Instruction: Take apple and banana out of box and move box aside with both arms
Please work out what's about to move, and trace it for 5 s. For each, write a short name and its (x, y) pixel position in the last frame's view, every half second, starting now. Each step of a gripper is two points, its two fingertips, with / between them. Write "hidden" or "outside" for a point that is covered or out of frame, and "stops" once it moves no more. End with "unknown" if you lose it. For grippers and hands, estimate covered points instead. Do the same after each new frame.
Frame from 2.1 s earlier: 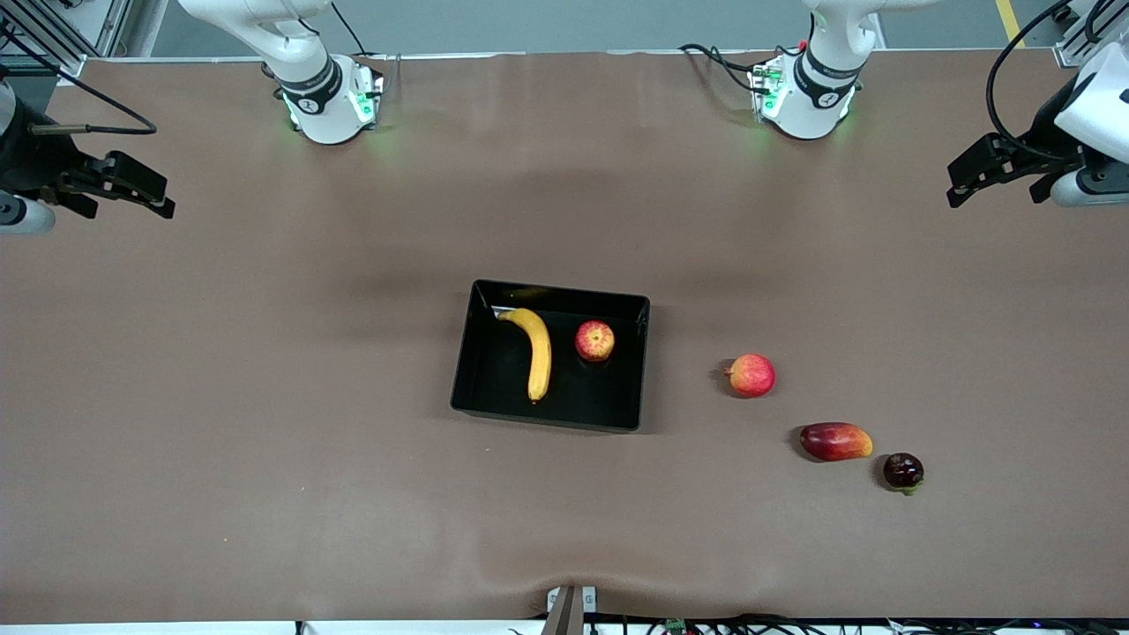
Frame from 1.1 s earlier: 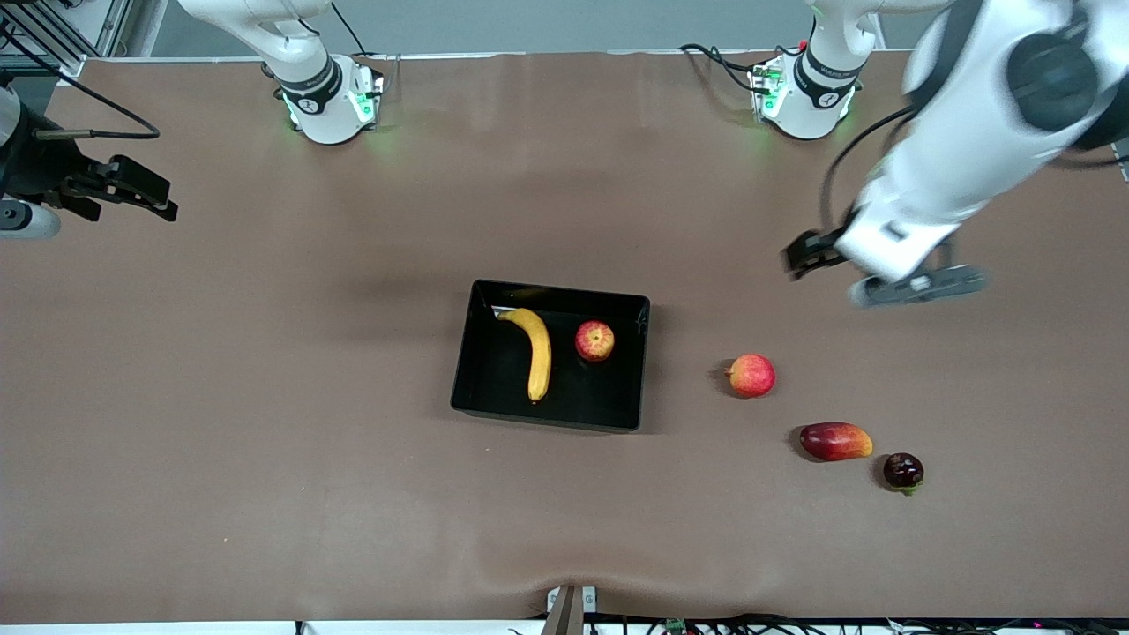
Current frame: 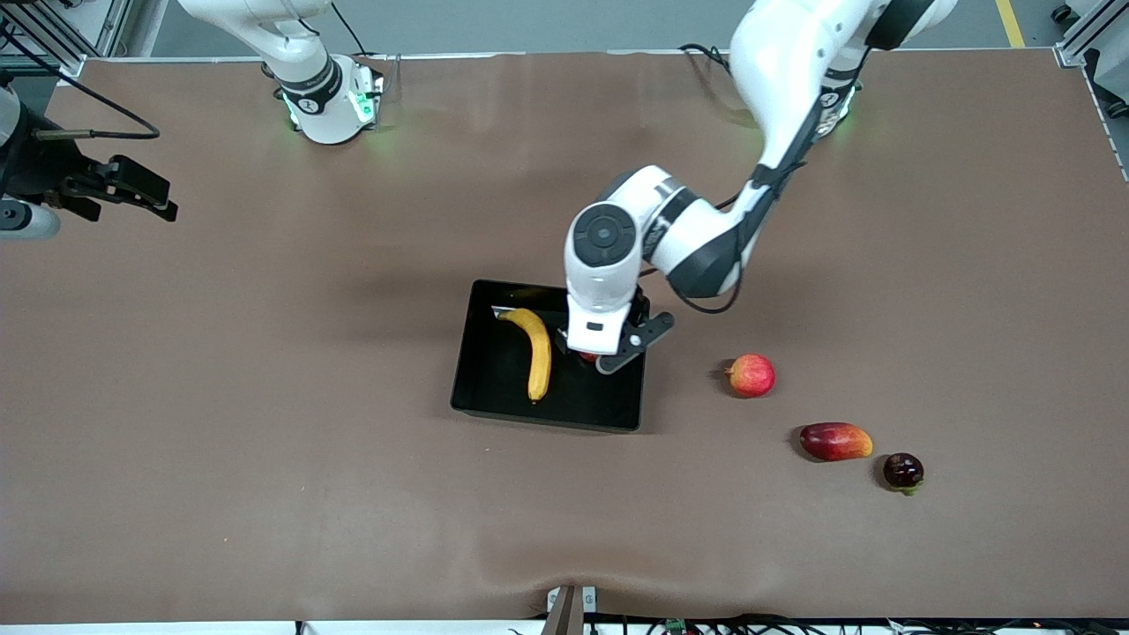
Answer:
red apple: (595, 340) hidden hidden hidden (722, 358) (777, 355) (841, 351) (820, 344) stops
robot's left gripper: (577, 346)/(619, 316) (575, 352)/(612, 323) (575, 350)/(609, 325) (570, 353)/(603, 334) (684, 353)/(729, 337) (806, 358)/(850, 347) (826, 350)/(865, 343) (808, 340)/(844, 334) (808, 349)/(854, 341) (785, 348)/(837, 340) (623, 321)/(676, 320)
robot's right gripper: (102, 214)/(173, 214) (103, 217)/(174, 217) (115, 223)/(186, 222) (116, 225)/(187, 223) (116, 225)/(187, 224) (117, 226)/(187, 224) (119, 227)/(190, 226) (122, 229)/(192, 228) (124, 231)/(194, 229) (127, 233)/(197, 231) (134, 236)/(203, 234)

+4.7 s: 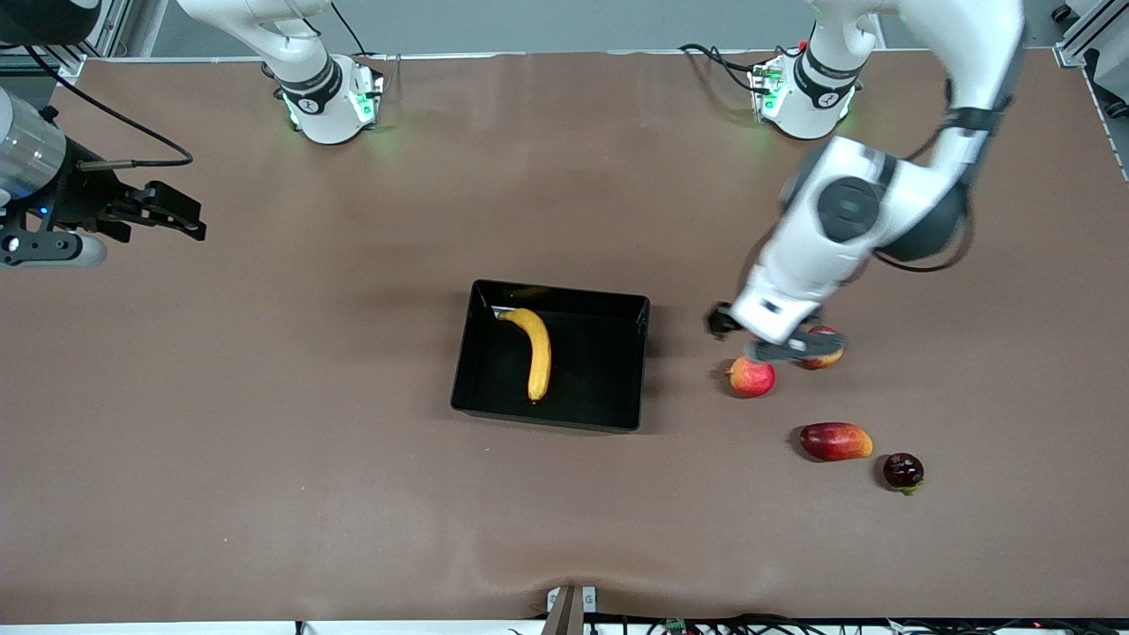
yellow banana: (533, 349) (533, 349) (533, 349) (534, 350) (541, 356) (548, 362) (676, 377) (836, 363) (866, 359) (874, 357) (878, 356)
robot's left gripper: (720, 336)/(773, 330) (574, 326)/(627, 325) (530, 338)/(578, 335) (519, 346)/(564, 344) (523, 351)/(551, 349) (537, 364)/(558, 361) (665, 382)/(689, 379) (841, 368)/(866, 367) (894, 360)/(914, 359) (877, 359)/(896, 359) (904, 369)/(957, 367)
robot's right gripper: (132, 235)/(201, 233) (134, 236)/(203, 234) (135, 238)/(204, 236) (147, 253)/(215, 251) (187, 284)/(253, 279) (248, 310)/(311, 302) (315, 326)/(374, 324) (370, 354)/(423, 354) (434, 347)/(483, 350) (439, 344)/(485, 349) (457, 346)/(473, 348)

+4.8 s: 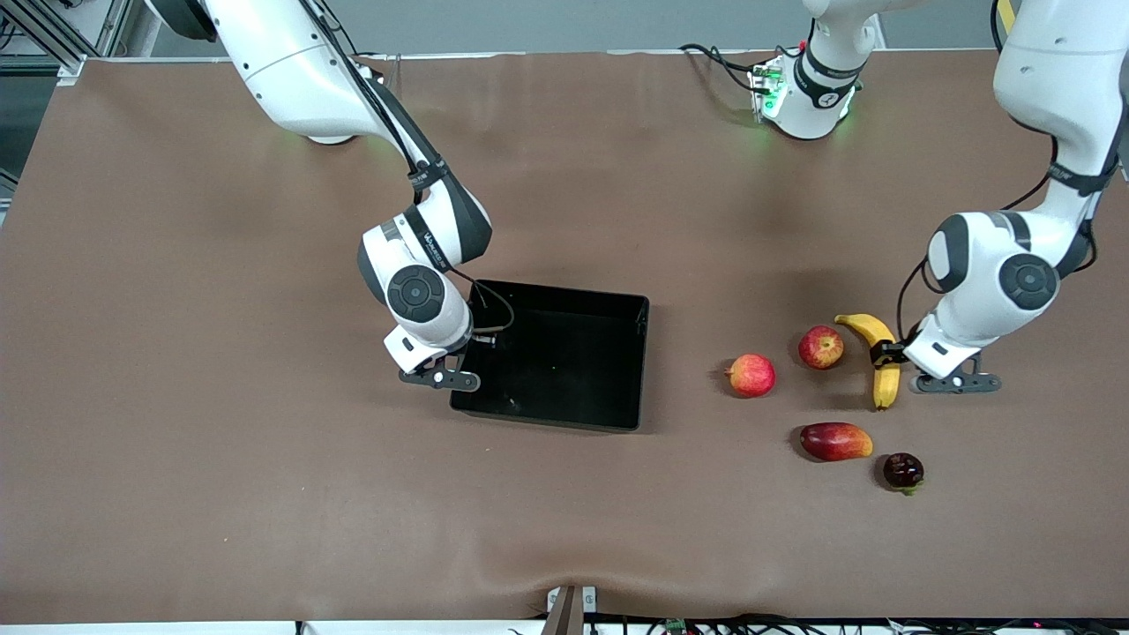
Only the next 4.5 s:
black box: (550, 355) (535, 359) (520, 363) (411, 363) (302, 363) (282, 366) (264, 369) stops
robot's left gripper: (881, 366)/(919, 366) (944, 356)/(1007, 353) (1010, 312)/(1087, 306) (994, 254)/(1075, 250) (983, 200)/(1064, 196) (991, 189)/(1073, 184) (988, 191)/(1069, 186) stops
robot's right gripper: (448, 345)/(480, 349) (465, 348)/(467, 348) (429, 347)/(432, 348) (321, 350)/(324, 350) (215, 362)/(218, 362) (193, 366)/(196, 366) (188, 368)/(190, 368) (178, 374)/(195, 373) (115, 395)/(168, 386) (113, 357)/(171, 348)

